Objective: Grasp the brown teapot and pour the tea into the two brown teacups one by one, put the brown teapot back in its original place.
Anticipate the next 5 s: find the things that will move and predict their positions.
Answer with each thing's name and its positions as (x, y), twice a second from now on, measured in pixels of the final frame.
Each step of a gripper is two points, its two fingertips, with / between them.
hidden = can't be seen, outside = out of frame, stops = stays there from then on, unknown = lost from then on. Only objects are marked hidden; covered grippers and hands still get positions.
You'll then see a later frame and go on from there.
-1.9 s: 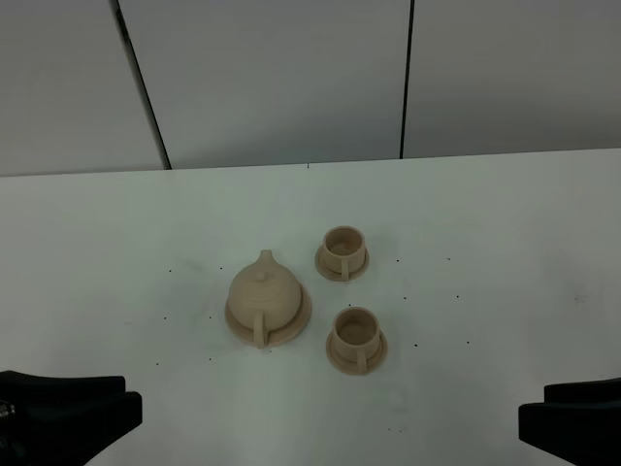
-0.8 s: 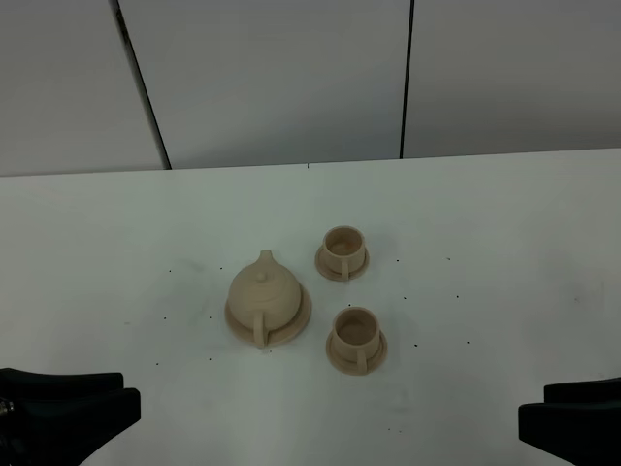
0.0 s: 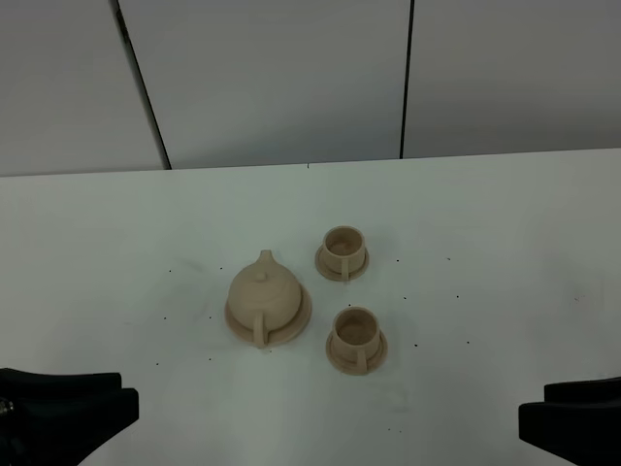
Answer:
left gripper: (137, 404)/(119, 382) (136, 406)/(118, 384) (134, 400)/(115, 380) (114, 367)/(92, 351) (84, 346)/(60, 335) (41, 340)/(14, 333) (29, 350)/(4, 344) (29, 358)/(3, 351) outside outside outside
right gripper: (520, 421)/(545, 394) (531, 407)/(562, 385) (580, 408)/(619, 384) outside outside outside outside outside outside outside outside

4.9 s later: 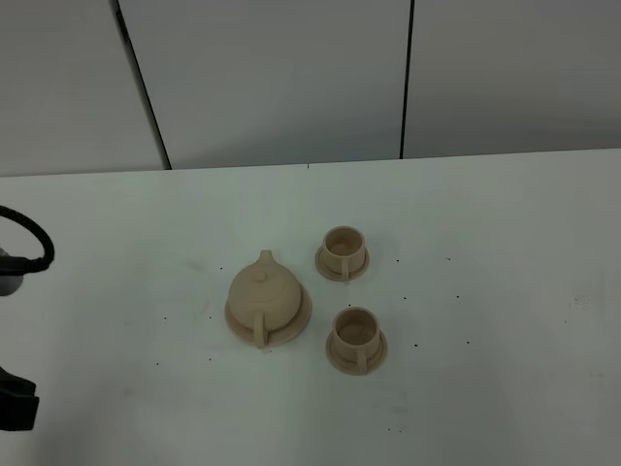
left gripper: outside outside outside outside (182, 363)/(200, 357) (198, 353)/(220, 346) (225, 333)/(247, 331) (224, 327)/(246, 326) (218, 325)/(248, 322) (223, 314)/(253, 311) (225, 305)/(255, 302)

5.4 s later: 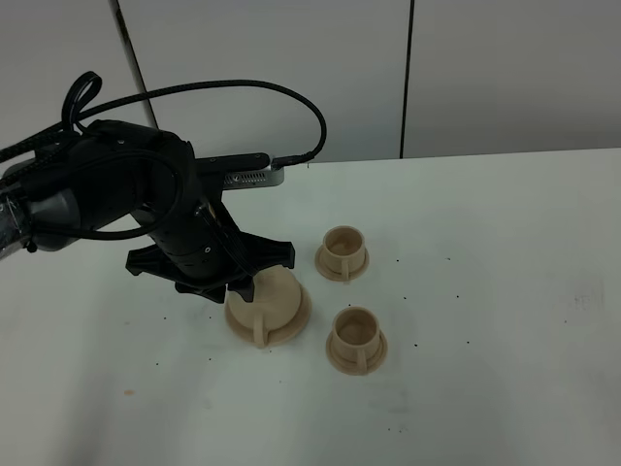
left gripper: (219, 302)/(249, 300) (225, 308)/(254, 306) (232, 330)/(261, 327) (231, 328)/(260, 325) (233, 329)/(262, 326) (237, 330)/(265, 327) (240, 331)/(268, 328) (242, 331)/(269, 328) (246, 331)/(270, 328) (250, 330)/(270, 328) (254, 329)/(271, 327)

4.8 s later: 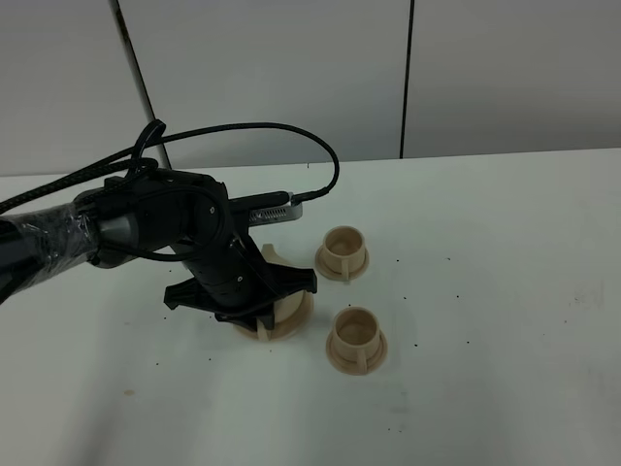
brown teapot: (269, 290) (268, 286) (268, 285) (266, 283) (264, 279) (267, 266) (275, 258) (283, 258) (288, 256) (286, 247) (269, 229)
left gripper: (253, 330)/(271, 328) (256, 327)/(272, 325) (257, 326)/(272, 325) (254, 323)/(268, 321) (247, 318)/(262, 317) (240, 305)/(254, 306) (235, 298)/(248, 300) (235, 294)/(248, 298) (240, 282)/(251, 289) (241, 264)/(250, 274) (225, 241)/(232, 253)

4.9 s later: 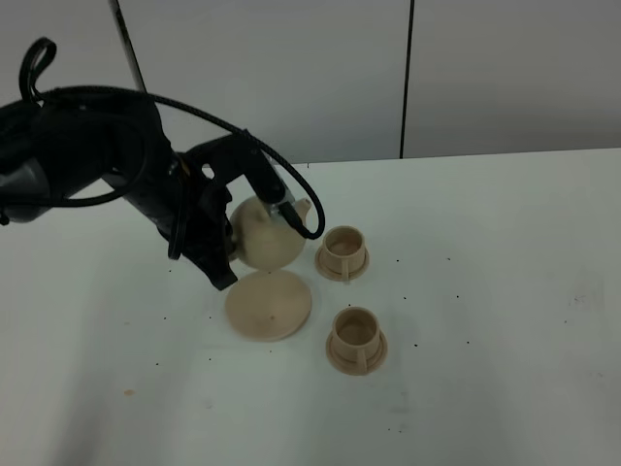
brown teapot: (269, 233) (269, 207) (273, 198) (277, 189) (283, 186) (289, 187) (296, 188) (300, 190) (301, 194) stops
left gripper: (225, 247)/(232, 258) (226, 215)/(232, 227) (232, 199)/(236, 211) (237, 183)/(239, 195) (244, 177)/(245, 188) (251, 175)/(251, 187) (259, 173)/(257, 185) (264, 172)/(261, 184) (269, 172)/(264, 182) (273, 171)/(266, 181) (277, 165)/(270, 175)

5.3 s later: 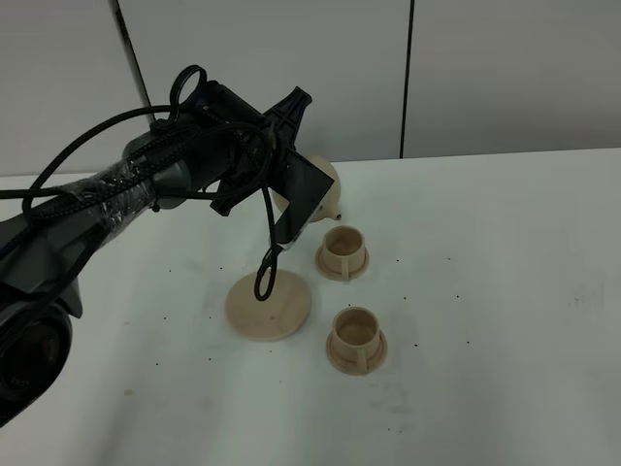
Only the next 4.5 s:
brown teapot: (307, 189) (308, 190) (308, 189) (308, 187) (310, 187) (311, 188) (313, 189) (316, 189) stops
left gripper: (279, 161)/(272, 170) (281, 160)/(274, 169) (283, 158)/(275, 166) (285, 155)/(276, 163) (289, 154)/(279, 162) (291, 154)/(282, 161) (294, 155)/(285, 161) (298, 155)/(289, 161) (302, 155)/(292, 161) (303, 155)/(294, 161)

